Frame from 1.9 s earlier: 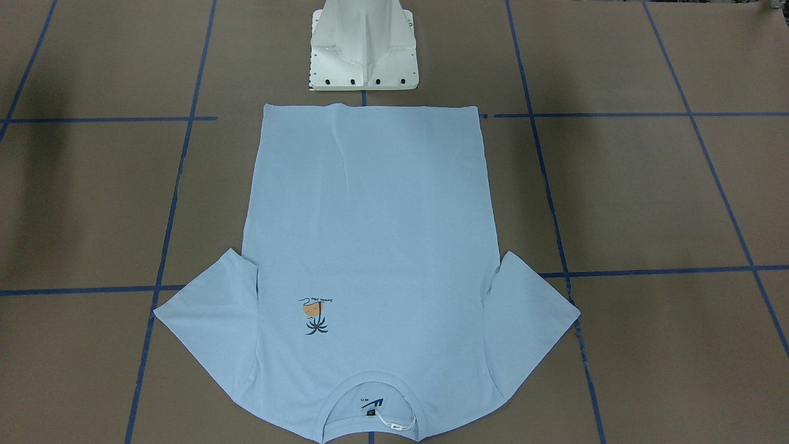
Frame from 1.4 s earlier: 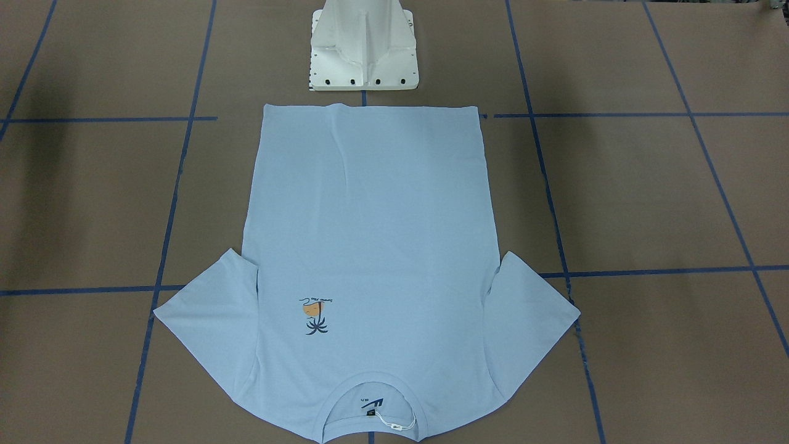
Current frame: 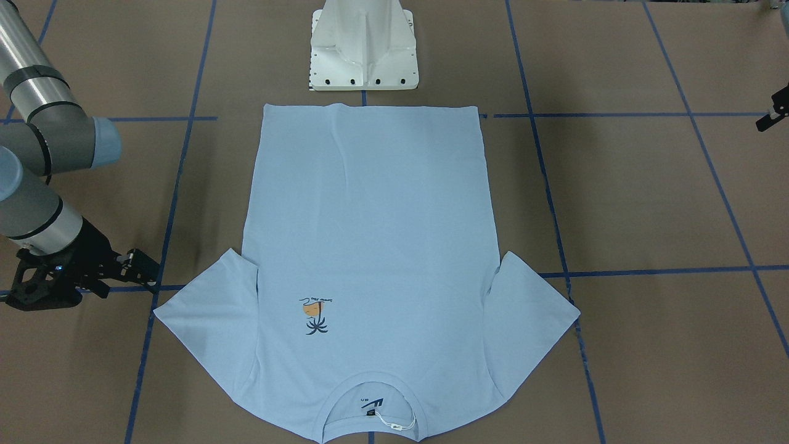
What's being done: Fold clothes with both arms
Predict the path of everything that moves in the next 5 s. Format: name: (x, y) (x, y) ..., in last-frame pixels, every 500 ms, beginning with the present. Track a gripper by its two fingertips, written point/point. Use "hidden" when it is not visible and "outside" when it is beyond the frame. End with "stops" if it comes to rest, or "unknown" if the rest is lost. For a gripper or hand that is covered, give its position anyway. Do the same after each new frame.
robot's left gripper: outside/(758, 130) outside/(759, 130) outside/(759, 130) outside/(759, 130) outside/(759, 130) outside/(759, 129) outside/(759, 128) outside/(760, 129) outside/(773, 166) (743, 245)/(704, 231) (623, 294)/(582, 287)
robot's right gripper: (157, 290)/(110, 294) (168, 309)/(122, 311) (177, 307)/(137, 308) (181, 306)/(146, 307) (172, 308)/(160, 309) (190, 311)/(190, 312) (274, 314)/(274, 314) (322, 312)/(317, 312) (361, 298)/(328, 300) (332, 263)/(287, 265) (241, 242)/(199, 242)

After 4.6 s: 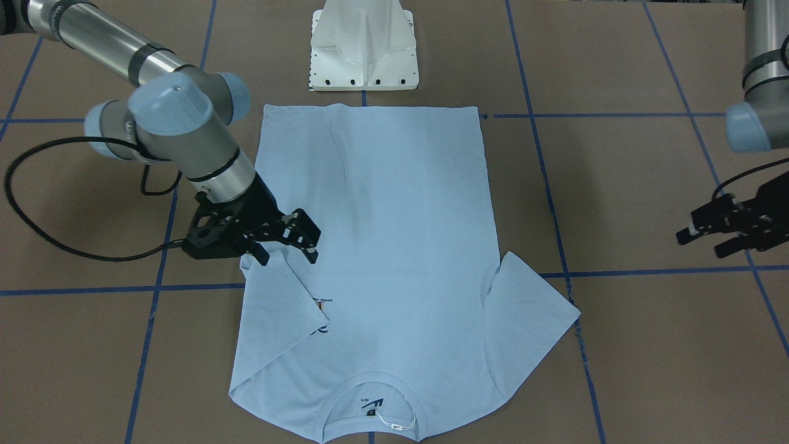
robot's left gripper: (714, 255)/(676, 242) (611, 302)/(571, 296) (591, 317)/(559, 316) (574, 321)/(555, 321) (551, 323)/(551, 323) (485, 305)/(485, 305) (450, 320)/(450, 320) (440, 309)/(423, 311) (445, 237)/(413, 233) (475, 188)/(444, 180) (477, 182)/(446, 174)
robot's right gripper: (313, 260)/(269, 262) (231, 237)/(190, 238) (215, 233)/(174, 233) (209, 238)/(168, 238) (206, 245)/(165, 244) (202, 249)/(161, 247) (197, 254)/(156, 251) (206, 246)/(165, 244) (261, 175)/(224, 171) (278, 113)/(245, 106) (278, 102)/(252, 93)

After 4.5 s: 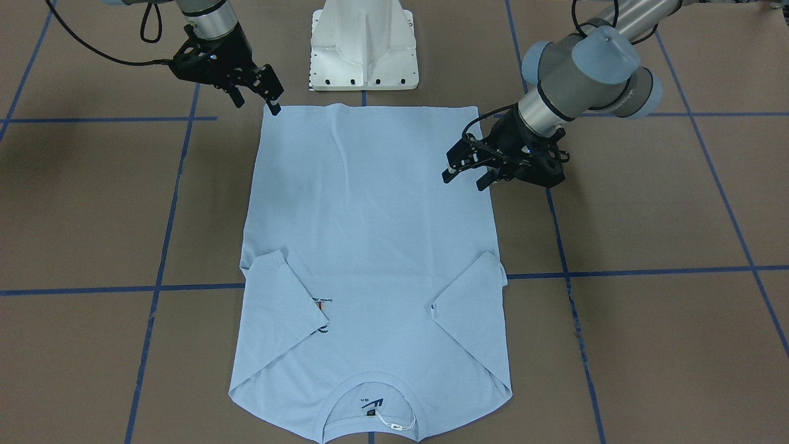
robot's left gripper: (475, 191)/(444, 183) (477, 182)/(446, 174) (480, 182)/(449, 175) (482, 182)/(451, 176) (483, 182)/(451, 174) (473, 156)/(441, 152) (481, 119)/(452, 122) (484, 113)/(457, 119) (484, 113)/(462, 119) (473, 113)/(470, 114) (465, 101)/(465, 101)
robot's right gripper: (277, 116)/(244, 109) (278, 101)/(252, 93) (280, 109)/(254, 99) (278, 111)/(261, 105) (270, 110)/(270, 110) (273, 103)/(273, 103) (271, 101)/(270, 101) stops

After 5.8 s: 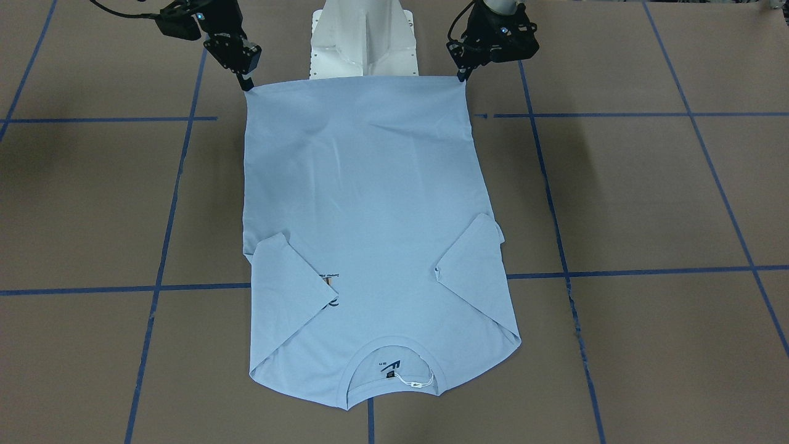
light blue T-shirt: (374, 242) (377, 276) (380, 291) (383, 301) (385, 310) (387, 318) stops
robot's left gripper: (460, 83)/(460, 83) (484, 177)/(484, 177) (514, 265)/(513, 265) (527, 316)/(526, 316) (525, 329)/(525, 329) (528, 332)/(528, 332) (529, 334)/(528, 334) (539, 332)/(524, 336) (530, 312)/(510, 314) (530, 302)/(510, 303) (531, 302)/(511, 303)
robot's right gripper: (249, 91)/(249, 91) (249, 189)/(249, 189) (239, 278)/(238, 278) (253, 335)/(253, 335) (255, 360)/(255, 360) (248, 373)/(248, 373) (244, 378)/(244, 377) (265, 383)/(248, 375) (267, 313)/(242, 303) (264, 255)/(238, 243) (262, 248)/(239, 237)

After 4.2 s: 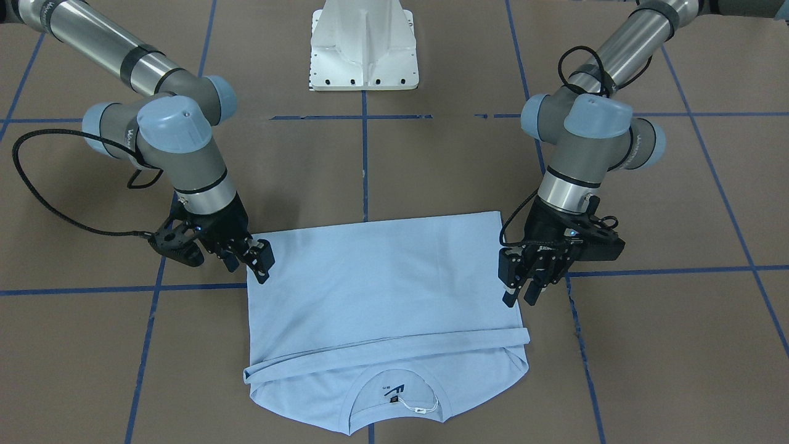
light blue T-shirt: (387, 319) (387, 319) (387, 319) (368, 298) (349, 277) (328, 232) (306, 186) (298, 170) (298, 170) (298, 170) (308, 176)
robot's left gripper: (528, 305)/(508, 307) (531, 302)/(511, 303) (532, 302)/(512, 303) (532, 302)/(512, 303) (528, 298)/(508, 299) (510, 264)/(492, 264) (465, 199)/(449, 198) (442, 160)/(425, 163) (436, 155)/(418, 160) (433, 160)/(418, 164) (433, 168)/(424, 171)
robot's right gripper: (264, 283)/(237, 272) (265, 250)/(240, 238) (260, 247)/(239, 237) (252, 241)/(251, 241) (238, 173)/(238, 173) (247, 78)/(247, 77) (262, 36)/(252, 33) (271, 57)/(240, 44) (260, 103)/(230, 88) (260, 115)/(231, 100) (260, 118)/(230, 102)

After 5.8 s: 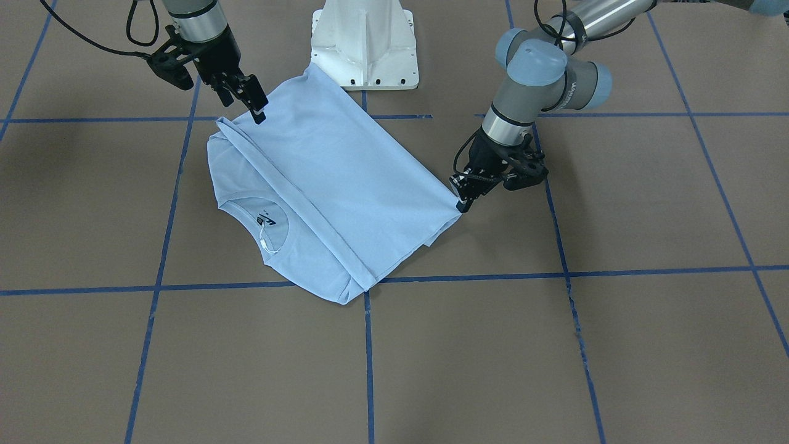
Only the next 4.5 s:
light blue T-shirt: (327, 186) (342, 214) (357, 241) (364, 254) stops
robot's left gripper: (460, 212)/(459, 212) (470, 293)/(470, 293) (457, 350)/(456, 350) (459, 365)/(458, 365) (469, 371)/(465, 372) (482, 333)/(460, 337) (485, 318)/(463, 322) stops
robot's right gripper: (261, 122)/(232, 106) (275, 122)/(245, 108) (289, 129)/(259, 116) (293, 141)/(263, 129) (299, 151)/(268, 138) (321, 154)/(283, 149) (328, 151)/(309, 154) (328, 151)/(317, 153) (332, 155)/(320, 157) (332, 158)/(321, 161)

